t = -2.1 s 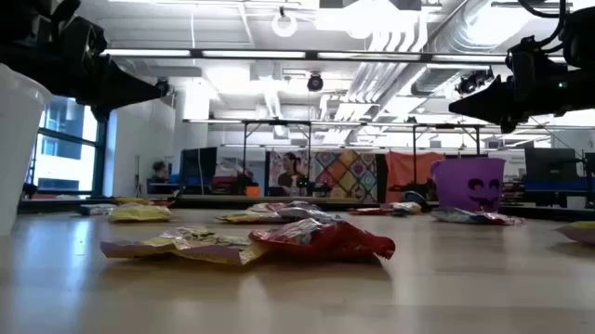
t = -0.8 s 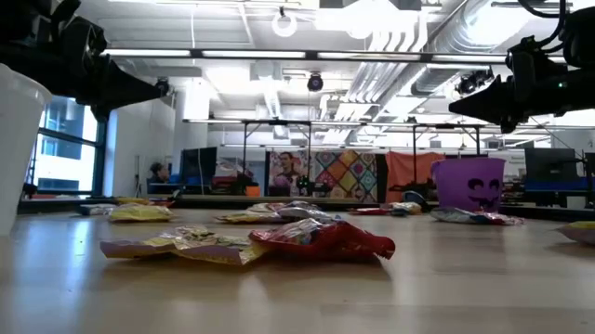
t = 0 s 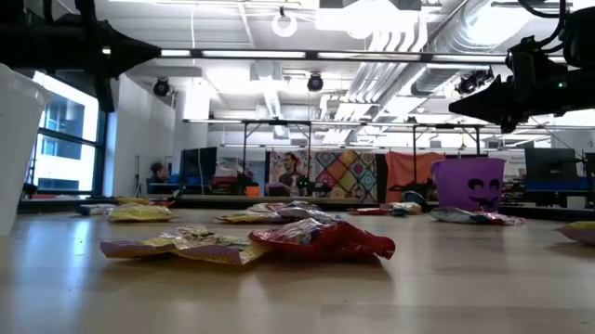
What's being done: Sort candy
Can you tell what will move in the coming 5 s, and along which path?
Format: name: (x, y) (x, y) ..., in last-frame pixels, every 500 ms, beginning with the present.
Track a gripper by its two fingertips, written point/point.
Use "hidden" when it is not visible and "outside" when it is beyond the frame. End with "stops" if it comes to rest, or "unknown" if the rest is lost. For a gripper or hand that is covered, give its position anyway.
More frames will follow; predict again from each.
yellow candy packet: (140, 213) (140, 213) (140, 213) (140, 213) (142, 212) (144, 209) (198, 159) (254, 118) (301, 95) (336, 88) (347, 84)
robot's left gripper: (162, 49)/(162, 49) (176, 55)/(176, 55) (162, 144)/(164, 140) (157, 194)/(163, 189) (150, 219)/(155, 216) (158, 208)/(159, 208) (214, 152)/(214, 151) (262, 112)/(262, 112) (300, 99)/(300, 99) (338, 86)/(338, 86) (353, 74)/(353, 74)
robot's right gripper: (449, 110)/(449, 110) (449, 110)/(449, 110) (449, 110)/(449, 110) (449, 110)/(449, 110) (449, 110)/(449, 110) (449, 110)/(449, 110) (449, 110)/(449, 110) (449, 110)/(449, 110) (449, 105)/(449, 105) (449, 74)/(449, 74) (424, 54)/(424, 66)

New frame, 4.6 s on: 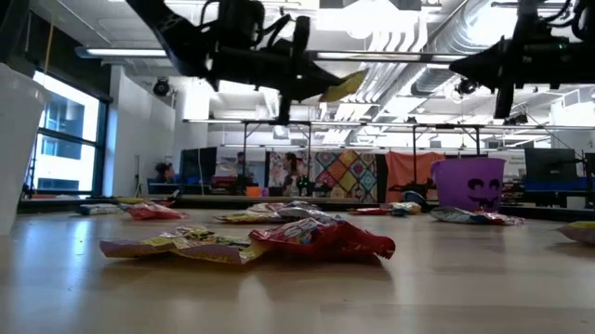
yellow candy packet: (343, 87) (348, 83) (353, 79) (353, 77) (350, 74) (389, 94) (428, 113) (457, 132) (469, 145) (456, 147) (444, 149)
robot's left gripper: (345, 82)/(345, 82) (353, 74)/(353, 74) (352, 76)/(352, 76) (353, 75)/(353, 75) (353, 72)/(355, 66) (343, 62)/(346, 51) (317, 74)/(321, 66) (305, 75)/(310, 67) (301, 88)/(306, 80) (304, 90)/(309, 82) (295, 82)/(299, 74)
robot's right gripper: (448, 67)/(448, 68) (417, 48)/(417, 64) (382, 50)/(386, 70) (362, 59)/(366, 78) (359, 65)/(359, 67) (378, 66)/(379, 66) (435, 109)/(435, 109) (474, 110)/(474, 111) (479, 138)/(479, 138) (456, 149)/(456, 149) (444, 147)/(444, 147)

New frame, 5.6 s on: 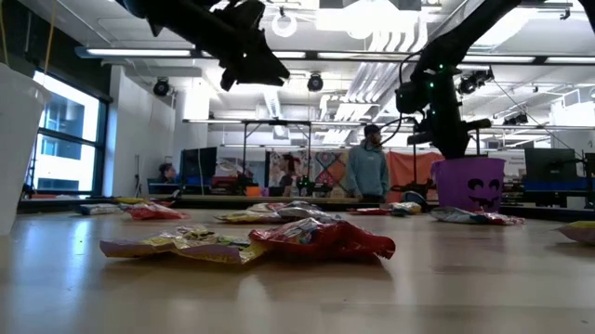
silver candy packet: (305, 214) (305, 214) (305, 214) (305, 214) (305, 214) (304, 213) (264, 170) (168, 65) (61, 6) hidden hidden
robot's left gripper: (283, 84)/(288, 77) (266, 107)/(269, 102) (259, 127)/(259, 127) (257, 180)/(256, 175) (287, 203)/(289, 202) (280, 216)/(281, 217) (288, 178)/(288, 178) (187, 62)/(187, 62) outside outside outside
robot's right gripper: (456, 170)/(458, 170) (439, 132)/(452, 130) (406, 78)/(407, 79) (411, 63)/(411, 63) (404, 55)/(404, 55) (404, 55)/(404, 55) (404, 55)/(404, 55) (399, 49)/(399, 50) (399, 49)/(399, 49) (399, 49)/(399, 49) (397, 43)/(397, 43)

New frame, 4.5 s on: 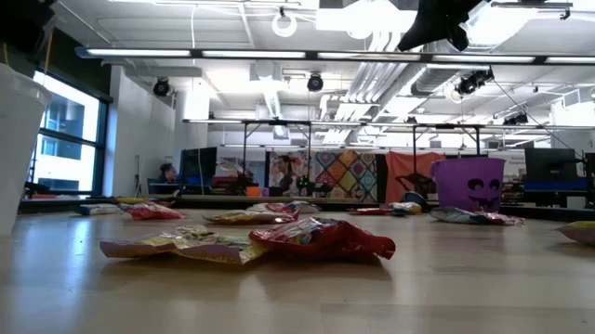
red candy packet: (323, 240) (323, 240) (323, 240) (323, 240) (320, 240) (307, 240) (338, 170) (400, 56) hidden hidden hidden
robot's left gripper: outside outside outside outside outside (179, 2)/(179, 2) (179, 2)/(179, 2) outside (182, 3)/(182, 3) (193, 16)/(193, 16) (199, 27)/(199, 27)
robot's right gripper: (399, 49)/(399, 49) (397, 43)/(397, 43) (362, 25)/(362, 32) (369, 114)/(369, 148) (363, 168)/(364, 202) (328, 237)/(330, 245) (314, 186)/(315, 190) (416, 36)/(416, 37) outside outside outside

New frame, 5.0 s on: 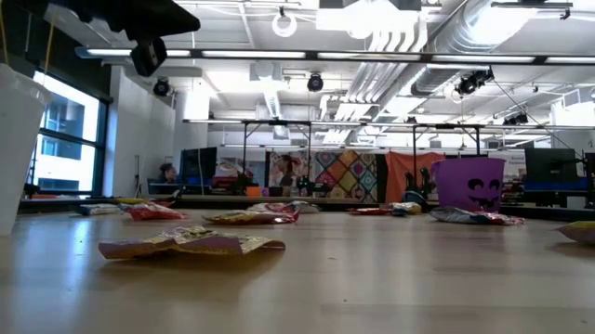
robot's left gripper: (199, 27)/(199, 27) (194, 55)/(194, 55) (194, 55)/(194, 55) (194, 55)/(194, 55) (194, 55)/(194, 55) (194, 55)/(194, 55) (194, 55)/(194, 55) (194, 54)/(194, 54) (194, 55)/(194, 55) (194, 60)/(194, 60) (197, 78)/(197, 78)
robot's right gripper: outside outside outside outside outside outside outside outside outside (504, 17)/(504, 17) (373, 109)/(373, 109)

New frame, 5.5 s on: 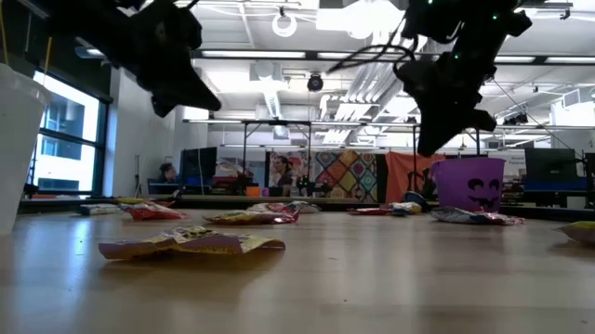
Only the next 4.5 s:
silver and blue candy packet: (457, 216) (456, 215) (454, 215) (401, 159) (313, 66) (235, 13) (171, 19) (107, 25) hidden hidden
robot's left gripper: (223, 106)/(223, 106) (247, 102)/(247, 102) (247, 104)/(247, 104) (247, 104)/(247, 104) (247, 104)/(247, 104) (252, 94)/(252, 94) (210, 112)/(210, 112) (157, 40)/(157, 40) outside outside
robot's right gripper: (421, 155)/(425, 157) (440, 184)/(453, 186) (448, 218)/(458, 217) (409, 169)/(410, 169) (303, 50)/(303, 50) outside outside outside (6, 12)/(6, 12) outside/(0, 46)

